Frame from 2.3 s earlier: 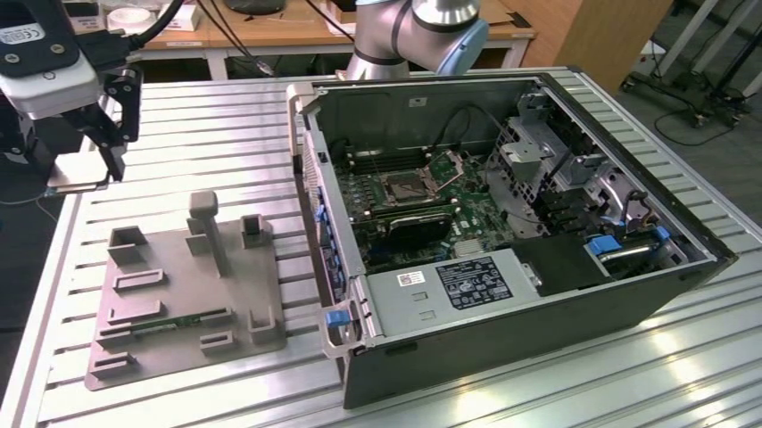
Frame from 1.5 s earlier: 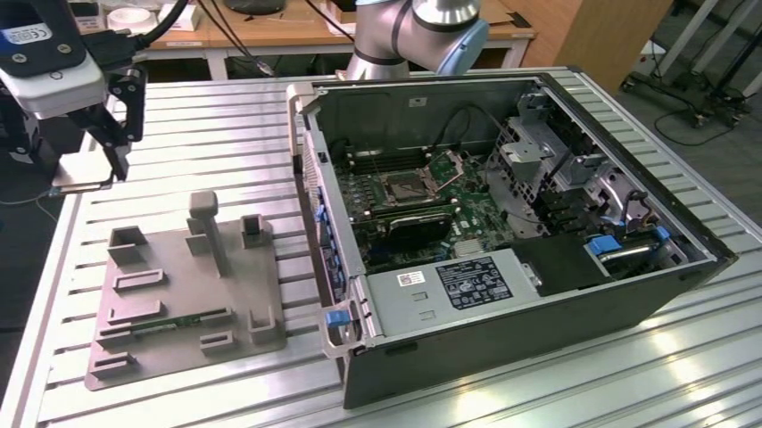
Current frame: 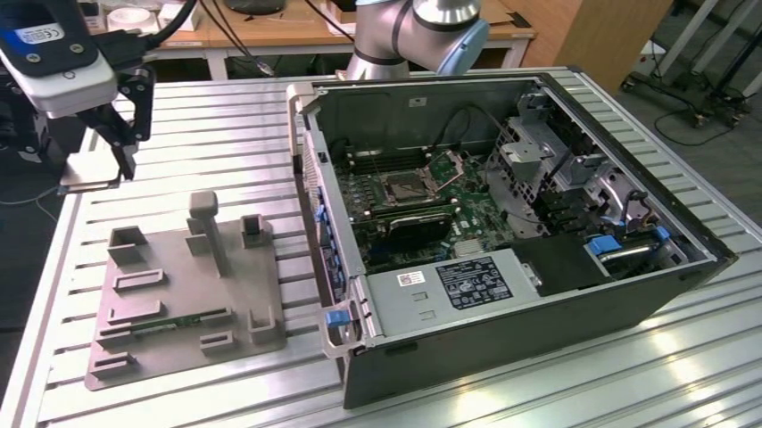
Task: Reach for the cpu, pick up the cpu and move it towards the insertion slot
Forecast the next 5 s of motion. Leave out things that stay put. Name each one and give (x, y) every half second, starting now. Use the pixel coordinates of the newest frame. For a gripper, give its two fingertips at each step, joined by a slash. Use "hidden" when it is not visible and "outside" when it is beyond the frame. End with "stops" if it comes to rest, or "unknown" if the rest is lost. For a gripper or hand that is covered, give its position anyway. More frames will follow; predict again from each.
silver square CPU chip: (92, 171) (95, 171) (98, 170) (101, 170) (104, 170) (106, 169) (108, 169) (109, 169) (112, 169) (117, 168) (122, 168)
gripper: (131, 169)/(73, 173) (134, 168)/(76, 172) (137, 168)/(79, 172) (140, 168)/(83, 172) (143, 168)/(86, 172) (145, 167)/(89, 171) (148, 167)/(91, 171) (149, 167)/(92, 171) (151, 167)/(95, 171) (156, 166)/(100, 170) (161, 166)/(105, 170)

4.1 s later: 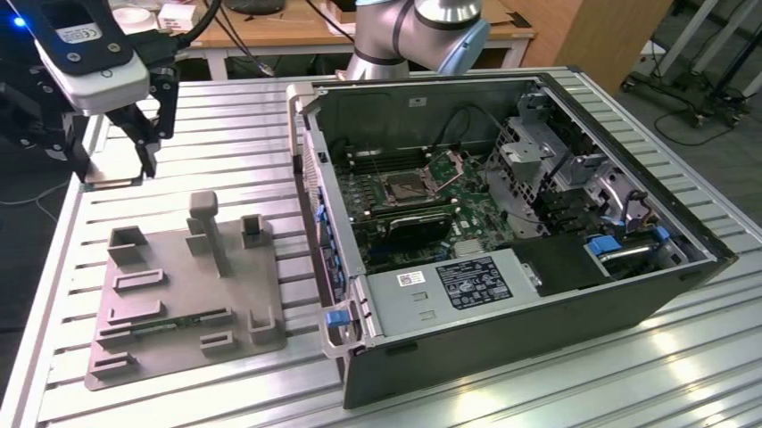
silver square CPU chip: (113, 169) (118, 168) (123, 167) (127, 167) (131, 167) (134, 166) (136, 166) (138, 166) (141, 166) stops
gripper: (152, 167)/(96, 171) (157, 166)/(101, 170) (161, 166)/(106, 170) (166, 165)/(111, 169) (169, 165)/(114, 169) (172, 165)/(117, 169) (174, 165)/(119, 169) (176, 165)/(121, 168) stops

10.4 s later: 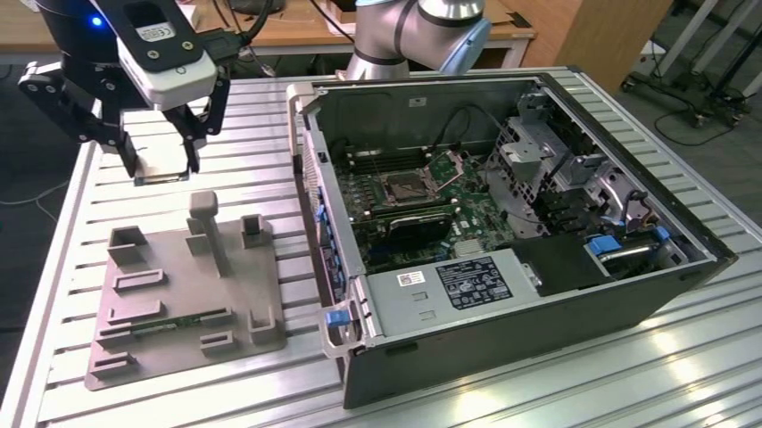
silver square CPU chip: (161, 164) (162, 164) (164, 164) (165, 164) (166, 163) (168, 163) (169, 163) (171, 163) stops
gripper: (197, 163)/(144, 166) (198, 163)/(145, 166) (200, 162)/(147, 166) (201, 162)/(149, 166) (203, 162)/(150, 166) (204, 162)/(152, 166) (206, 162)/(153, 166) (207, 162)/(155, 165) stops

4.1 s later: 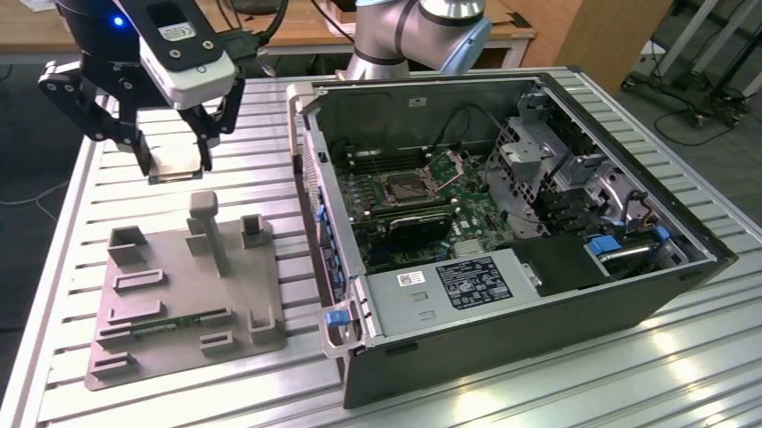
silver square CPU chip: (174, 163) (176, 163) (178, 162) (179, 162) (182, 162) (186, 162) (189, 162) (191, 161) stops
gripper: (209, 162)/(157, 165) (211, 161)/(159, 165) (212, 161)/(160, 165) (214, 161)/(162, 165) (216, 161)/(164, 165) (218, 161)/(166, 164) (223, 160)/(172, 164) (226, 160)/(175, 164) stops

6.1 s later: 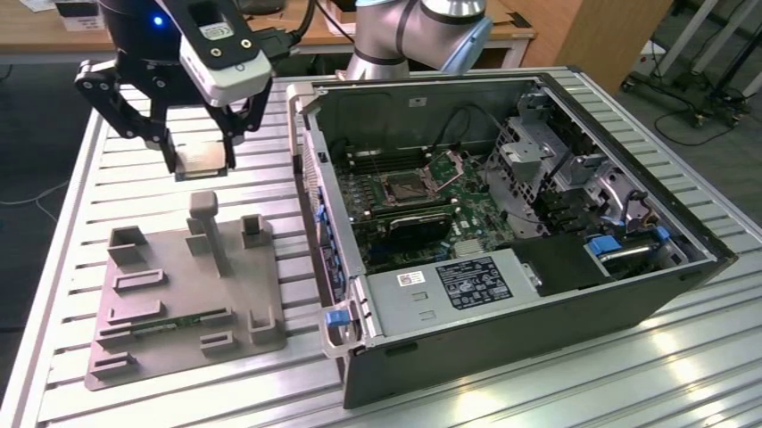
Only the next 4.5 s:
silver square CPU chip: (200, 160) (202, 160) (203, 159) (206, 159) (208, 159) (210, 159) (212, 159) (214, 158) stops
gripper: (233, 160)/(183, 163) (235, 159)/(185, 163) (237, 159)/(186, 163) (238, 159)/(188, 163) (240, 159)/(190, 162) (242, 159)/(192, 162) (244, 159)/(194, 162) (246, 158)/(196, 162) (249, 158)/(199, 162) (253, 158)/(204, 161)

